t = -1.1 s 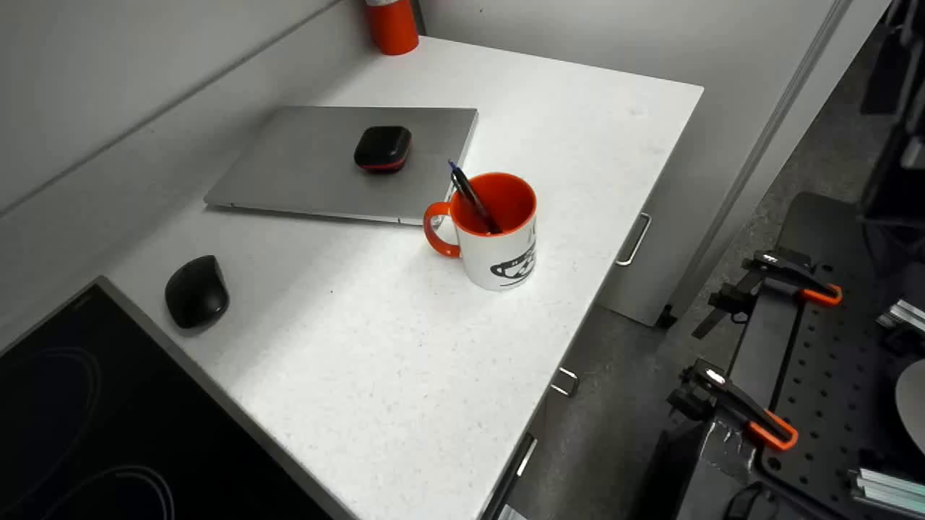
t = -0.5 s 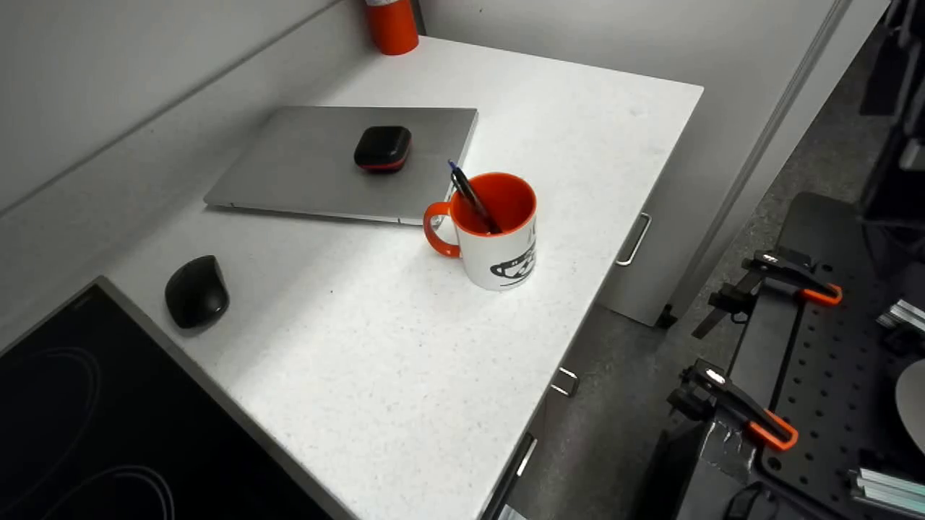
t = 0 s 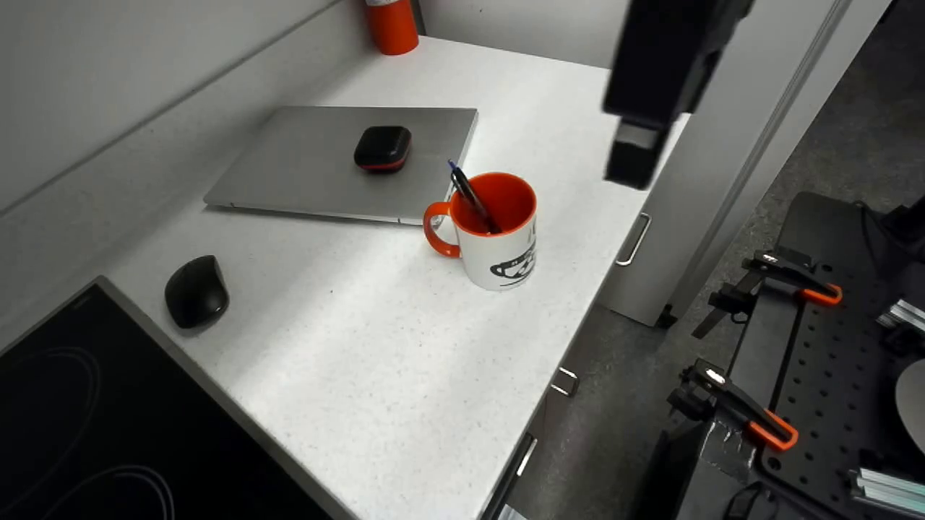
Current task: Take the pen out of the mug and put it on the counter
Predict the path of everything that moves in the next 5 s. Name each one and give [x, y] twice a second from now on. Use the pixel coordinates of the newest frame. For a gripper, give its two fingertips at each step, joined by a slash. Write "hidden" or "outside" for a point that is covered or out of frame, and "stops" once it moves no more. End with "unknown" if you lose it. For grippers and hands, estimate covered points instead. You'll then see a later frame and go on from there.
black pen: [481, 211] [481, 211] [481, 211] [481, 211] [481, 211] [482, 210] [485, 204] [483, 182] [498, 111] [550, 52] [576, 49]
black robot gripper: [626, 181]/[685, 107] [511, 194]/[569, 135] [492, 188]/[550, 134] [452, 173]/[514, 128] [435, 177]/[494, 137] [440, 189]/[485, 157] [444, 174]/[470, 157] [441, 143]/[454, 136] [453, 62]/[468, 55] [507, 6]/[523, 0] [539, 12]/[554, 7]

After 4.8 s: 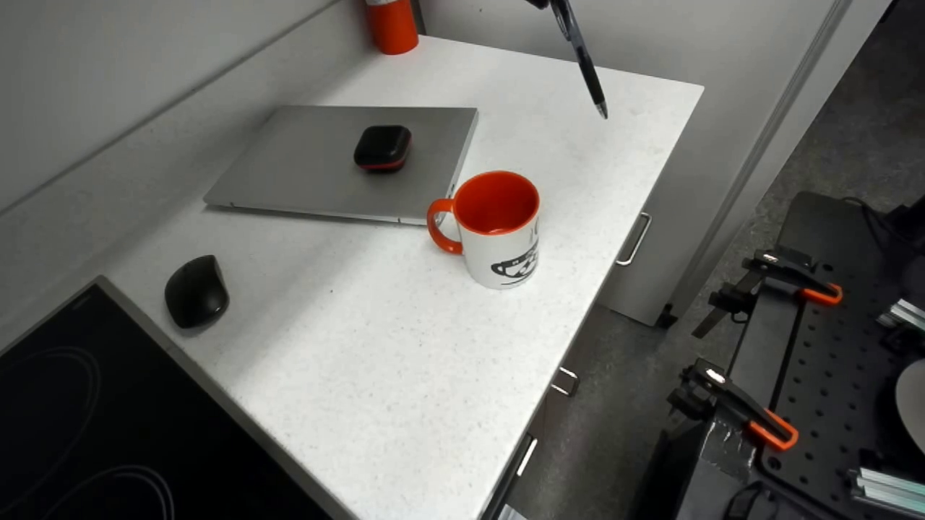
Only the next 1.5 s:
black pen: [577, 42] [575, 60] [559, 100] [543, 109]
black robot gripper: [539, 4]/[555, 0] [539, 25]/[554, 18] [535, 69]/[546, 62] [519, 80]/[530, 76]

